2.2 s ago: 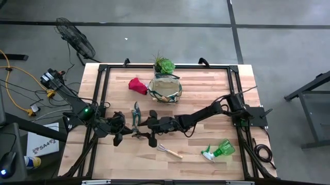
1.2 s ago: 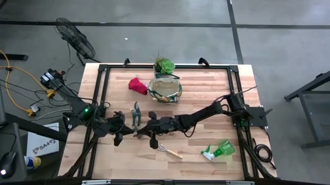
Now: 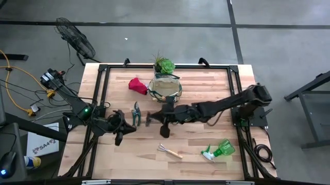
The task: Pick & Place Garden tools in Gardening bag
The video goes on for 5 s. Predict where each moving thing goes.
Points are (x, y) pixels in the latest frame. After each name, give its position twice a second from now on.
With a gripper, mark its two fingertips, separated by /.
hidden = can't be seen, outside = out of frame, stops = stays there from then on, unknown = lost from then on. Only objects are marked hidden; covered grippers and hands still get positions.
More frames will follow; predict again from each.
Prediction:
dark pruning shears with wrist strap: (148, 119) (161, 107) (174, 95) (182, 89) (186, 86) (188, 84) hidden hidden hidden hidden hidden
beige and green gardening bag: (165, 89) (165, 89) (165, 89) (165, 89) (165, 89) (165, 89) (165, 89) (164, 89) (164, 90) (163, 96) (163, 103)
garden tool with long wooden handle: (156, 98) (156, 98) (156, 98) (156, 98) (156, 98) (156, 98) (156, 98) (156, 98) (156, 99) (157, 109) (158, 120)
garden tool with short wooden handle: (164, 98) (164, 98) (164, 98) (164, 98) (164, 98) (164, 98) (164, 98) (164, 98) (164, 99) (165, 108) (167, 116)
robot's right gripper: (151, 115)/(151, 115) (171, 94)/(171, 94) (180, 86)/(180, 86) (187, 84)/(187, 84) (191, 79)/(191, 79) (188, 76)/(189, 76) (183, 76)/(183, 76) (181, 75)/(181, 75) (179, 77)/(179, 77) (179, 79)/(179, 79) (180, 76)/(180, 76)

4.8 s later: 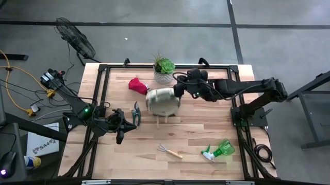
dark pruning shears with wrist strap: hidden hidden hidden hidden hidden hidden (197, 109) (199, 112) (201, 115) stops
robot's right gripper: (180, 76)/(180, 76) (180, 79)/(180, 79) (181, 81)/(181, 81) (186, 86)/(186, 86) (188, 93)/(188, 93) (194, 106)/(194, 106) (200, 105)/(200, 105) (201, 102)/(201, 102) (200, 103)/(200, 103) (197, 106)/(200, 105) (186, 106)/(190, 103)

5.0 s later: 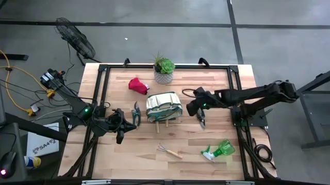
garden tool with long wooden handle: (157, 123) (157, 123) (157, 123) (157, 123) (157, 123) (156, 121) (155, 119) (155, 117) stops
robot's left gripper: (136, 127)/(136, 128) (136, 127)/(136, 128) (136, 127)/(136, 128) (136, 127)/(136, 128) (136, 127)/(136, 128) (136, 127)/(136, 128) (137, 127)/(137, 128) (144, 114)/(144, 117) (149, 108)/(152, 113) (151, 104)/(154, 108) (151, 105)/(153, 109)
robot's right gripper: (186, 106)/(190, 103) (180, 111)/(181, 105) (177, 114)/(176, 107) (172, 113)/(172, 108) (167, 105)/(167, 105) (170, 94)/(170, 94) stops

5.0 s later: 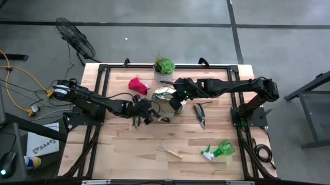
beige and green gardening bag: (168, 104) (167, 104) (167, 104) (167, 104) (167, 105) (167, 108) (167, 111) (171, 112) (171, 110) (171, 107) (172, 105)
garden tool with long wooden handle: (155, 116) (155, 116) (155, 116) (155, 116) (155, 117) (156, 121) (160, 124) (162, 125) (159, 124) (159, 121) (162, 116)
garden tool with short wooden handle: (161, 118) (160, 117) (162, 119) (163, 119) (163, 119) (165, 123) (170, 125) (172, 127) (169, 124) (168, 118) (170, 113)
robot's left gripper: (151, 105)/(153, 109) (149, 102)/(152, 107) (148, 103)/(151, 108) (149, 103)/(152, 108) (150, 105)/(151, 106) (152, 113)/(152, 113) (154, 111)/(154, 111) (157, 113)/(157, 113) (156, 113)/(156, 113) (158, 114)/(158, 114) (154, 107)/(154, 107)
robot's right gripper: (172, 95)/(172, 95) (172, 95)/(172, 95) (172, 96)/(173, 96) (172, 96)/(172, 96) (172, 97)/(172, 97) (172, 100)/(172, 100) (172, 94)/(172, 94) (177, 89)/(177, 89) (180, 90)/(180, 90) stops

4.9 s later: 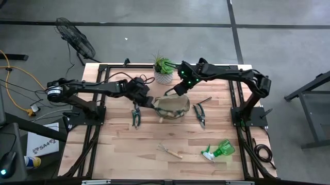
garden tool with long wooden handle: (162, 118) (161, 111) (163, 112) stops
robot's left gripper: (154, 108)/(154, 108) (154, 103)/(154, 103) (156, 102)/(156, 102) (156, 102)/(158, 102) (156, 99)/(159, 99) (155, 92)/(157, 91) (150, 92)/(152, 93) (147, 95)/(149, 97) (146, 96)/(148, 98) stops
robot's right gripper: (181, 88)/(181, 88) (181, 86)/(181, 86) (182, 83)/(184, 81) (181, 84)/(185, 80) (184, 84)/(189, 81) (196, 81)/(202, 78) (204, 94)/(210, 94) (205, 92)/(210, 95) (205, 97)/(211, 100) stops

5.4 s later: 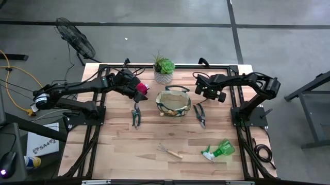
dark pruning shears with wrist strap: (200, 116) (200, 115) (200, 111) (199, 106) (199, 101) (200, 103) (193, 98) (191, 102) stops
robot's right gripper: (207, 99)/(208, 99) (207, 94)/(207, 94) (204, 88)/(204, 88) (202, 88)/(202, 88) (204, 86)/(204, 86) (203, 83)/(203, 83) (199, 83)/(199, 83) (197, 88)/(197, 88) (194, 93)/(194, 92) (193, 92)/(193, 92) (192, 87)/(192, 87)

